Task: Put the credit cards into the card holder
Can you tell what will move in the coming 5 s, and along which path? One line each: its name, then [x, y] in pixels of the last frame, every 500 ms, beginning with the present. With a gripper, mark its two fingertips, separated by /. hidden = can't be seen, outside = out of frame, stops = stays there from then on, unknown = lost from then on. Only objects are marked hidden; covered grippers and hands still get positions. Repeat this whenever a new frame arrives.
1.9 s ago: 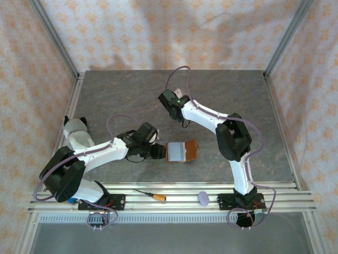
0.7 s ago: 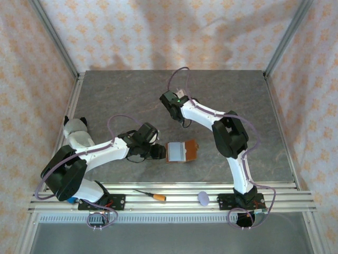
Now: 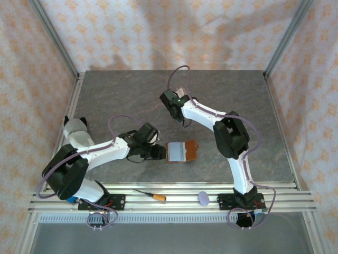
teal credit card: [179, 118] [179, 118] [179, 118] [179, 118] hidden [196, 135] [191, 145] [187, 150] [185, 151] [184, 151] [182, 150]
robot's left gripper: [158, 156]/[165, 156] [158, 156]/[165, 156] [158, 157]/[165, 157] [158, 157]/[165, 157] [159, 154]/[166, 154] [161, 155]/[167, 155] [164, 157]/[170, 157] [165, 157]/[172, 156] [166, 156]/[172, 156] [167, 155]/[171, 155] [164, 152]/[167, 151]
robot's right gripper: [194, 106]/[197, 103] [195, 105]/[196, 104] [193, 105]/[193, 105] [193, 108]/[193, 108] [199, 109]/[199, 109] [200, 144]/[200, 144] [193, 150]/[193, 150] [190, 149]/[190, 149] [189, 150]/[189, 150] [188, 151]/[188, 151] [186, 151]/[186, 151]

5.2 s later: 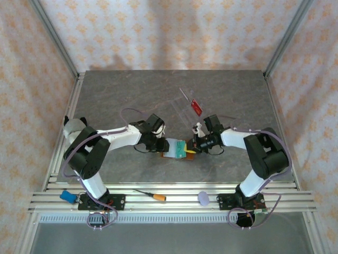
teal credit card: [181, 149] [180, 148] [180, 147] [177, 147] [174, 147] [171, 146] [169, 145] stops
brown leather card holder: [177, 149] [177, 149] [177, 148] [177, 148] [177, 148] [175, 146] [174, 146] stops
robot's left gripper: [164, 151]/[167, 150] [162, 150]/[166, 150] [162, 151]/[167, 151] [163, 151]/[167, 151] [161, 152]/[166, 151] [156, 151]/[158, 151] [156, 151]/[158, 151] [155, 150]/[155, 150] [155, 149]/[155, 149] [155, 148]/[155, 148] [150, 147]/[151, 146]
robot's right gripper: [185, 150]/[185, 150] [184, 148]/[184, 148] [184, 146]/[184, 146] [182, 147]/[182, 147] [179, 148]/[179, 148] [177, 146]/[177, 146] [172, 143]/[172, 143] [172, 144]/[172, 144] [172, 146]/[172, 146] [170, 144]/[171, 144] [172, 139]/[176, 139]

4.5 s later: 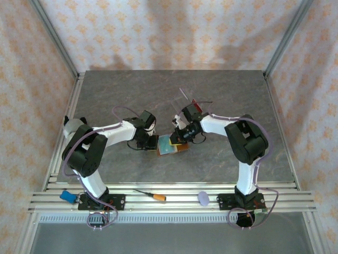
teal credit card: [166, 144] [166, 144] [166, 144] [166, 144] [166, 144] [165, 144] [165, 144] [165, 144] [165, 144] [170, 143] [174, 142]
robot's left gripper: [155, 148]/[155, 148] [151, 147]/[151, 147] [153, 143]/[156, 143] [156, 142]/[160, 140] [157, 142]/[161, 140] [157, 142]/[161, 140] [157, 142]/[162, 139] [158, 141]/[163, 139] [159, 141]/[164, 139] [163, 142]/[168, 140] [167, 139]/[172, 137]
robot's right gripper: [170, 144]/[171, 144] [172, 139]/[176, 139] [168, 142]/[172, 142] [170, 145]/[171, 145] [171, 145]/[171, 145] [170, 145]/[170, 145] [170, 145]/[170, 145] [170, 145]/[170, 145] [169, 145]/[170, 145] [171, 145]/[173, 145] [175, 140]/[180, 141]

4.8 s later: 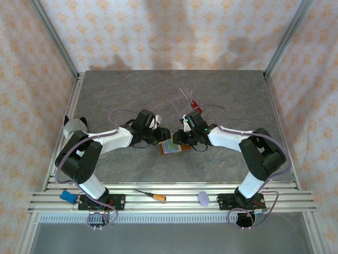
teal credit card: [173, 142] [176, 142] [179, 141] [180, 141] [180, 142] [179, 141] hidden hidden [180, 141] stops
robot's left gripper: [166, 139]/[171, 137] [171, 137]/[176, 135] [179, 136]/[184, 134] [162, 139]/[167, 137] [159, 142]/[164, 140] [159, 143]/[164, 141] [156, 140]/[161, 138] [155, 139]/[160, 136] [149, 137]/[155, 134] [130, 139]/[147, 136] [126, 146]/[144, 144]
robot's right gripper: [174, 141]/[178, 141] [183, 133]/[189, 134] [197, 133]/[204, 134] [185, 144]/[191, 145] [182, 145]/[188, 146] [177, 144]/[182, 145] [169, 142]/[174, 144] [160, 144]/[166, 146] [169, 122]/[185, 119] [190, 98]/[209, 97] [194, 108]/[211, 103]

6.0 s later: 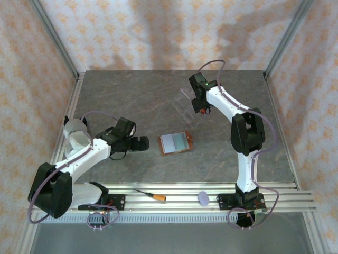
robot's right gripper: [201, 108]/[216, 102] [201, 107]/[214, 102] [202, 106]/[210, 101] [203, 105]/[208, 102] [203, 103]/[207, 101] [201, 106]/[209, 100] [203, 105]/[208, 101] [204, 103]/[206, 101] [204, 102]/[206, 101] [204, 103]/[209, 99] [207, 100]/[213, 95]

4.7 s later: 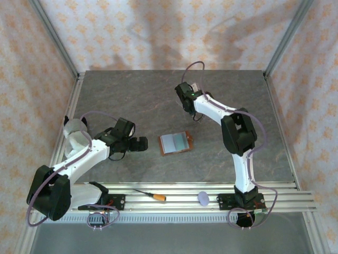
clear acrylic card stand: [193, 104] [195, 104] [194, 104] [195, 104] [195, 104] [196, 103] [200, 99] stops
robot's left gripper: [126, 146]/[144, 145] [127, 146]/[145, 145] [128, 147]/[145, 145] [128, 147]/[145, 145] [128, 147]/[145, 145] [128, 147]/[145, 146] [128, 147]/[145, 146] [132, 147]/[149, 145] [147, 150]/[160, 147] [153, 152]/[164, 148] [157, 147]/[164, 145]
robot's right gripper: [205, 103]/[211, 98] [205, 101]/[213, 96] [205, 103]/[212, 98] [207, 101]/[213, 98] [208, 101]/[212, 98] [209, 99]/[211, 98] [209, 98]/[209, 98] [207, 99]/[207, 99] [195, 122]/[195, 122] [183, 139]/[183, 139] [183, 140]/[183, 140]

